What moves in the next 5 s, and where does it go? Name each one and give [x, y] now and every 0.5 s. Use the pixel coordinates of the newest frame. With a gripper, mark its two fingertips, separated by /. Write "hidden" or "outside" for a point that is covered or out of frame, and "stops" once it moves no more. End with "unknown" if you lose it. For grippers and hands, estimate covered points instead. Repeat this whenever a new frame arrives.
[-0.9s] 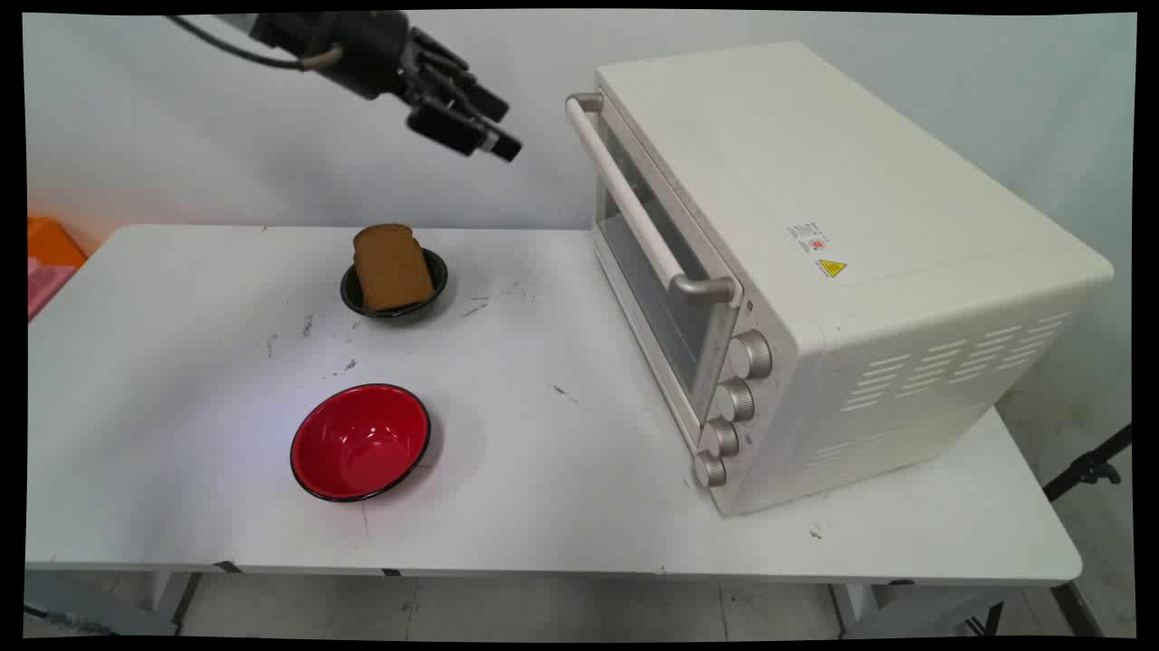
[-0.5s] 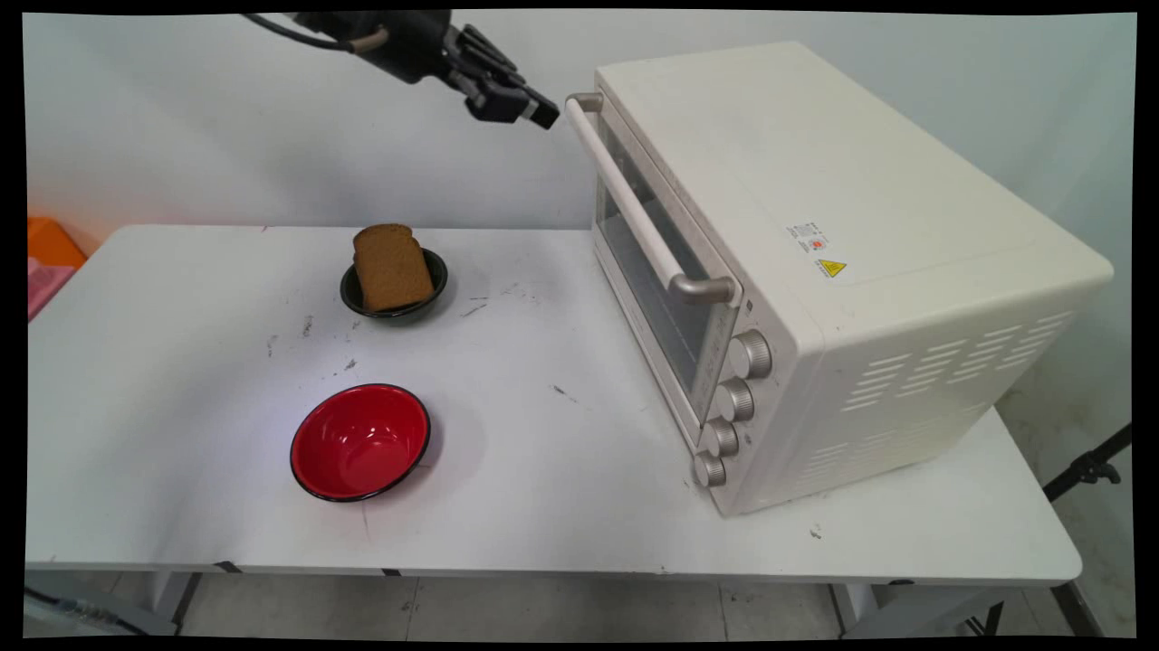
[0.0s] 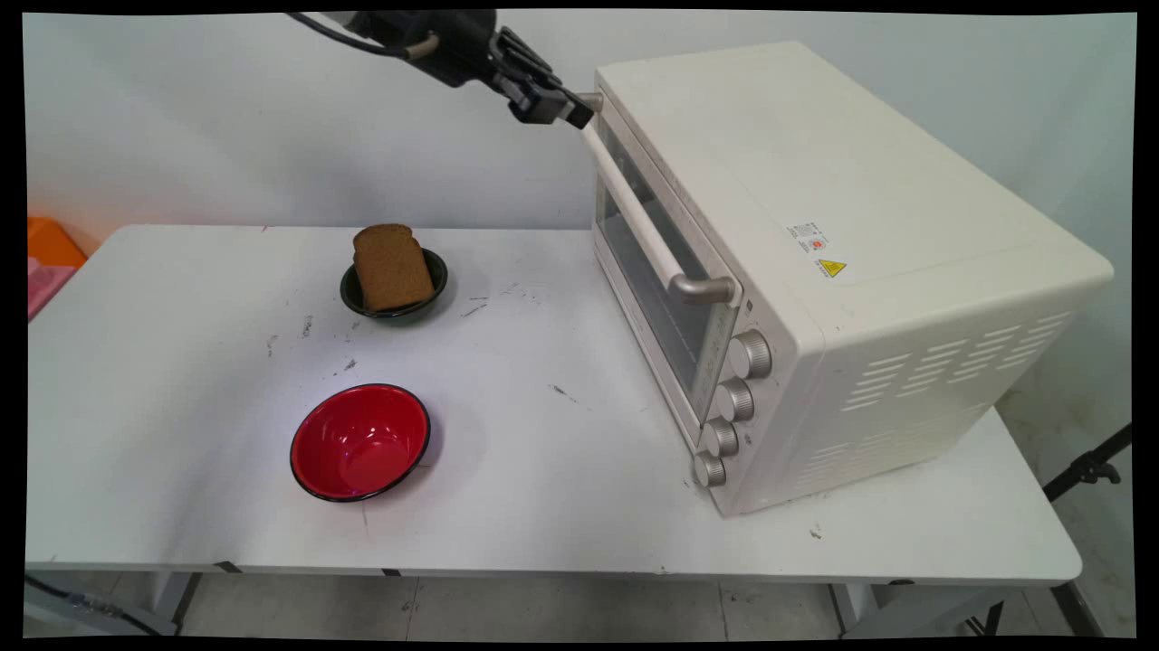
oven door with glass window and handle: [654, 257] [654, 257] [654, 257] [651, 257] [645, 260] [630, 266] [614, 272] [596, 282] [579, 293] [568, 303] [556, 316]
black robot gripper: [589, 119]/[579, 101] [611, 135]/[598, 113] [625, 152]/[612, 132] [632, 169]/[619, 151] [625, 175]/[612, 157] [599, 187]/[586, 169] [574, 201]/[561, 184] [544, 225]/[534, 210] [514, 251]/[507, 237] [495, 271]/[489, 257] [474, 297]/[469, 280]

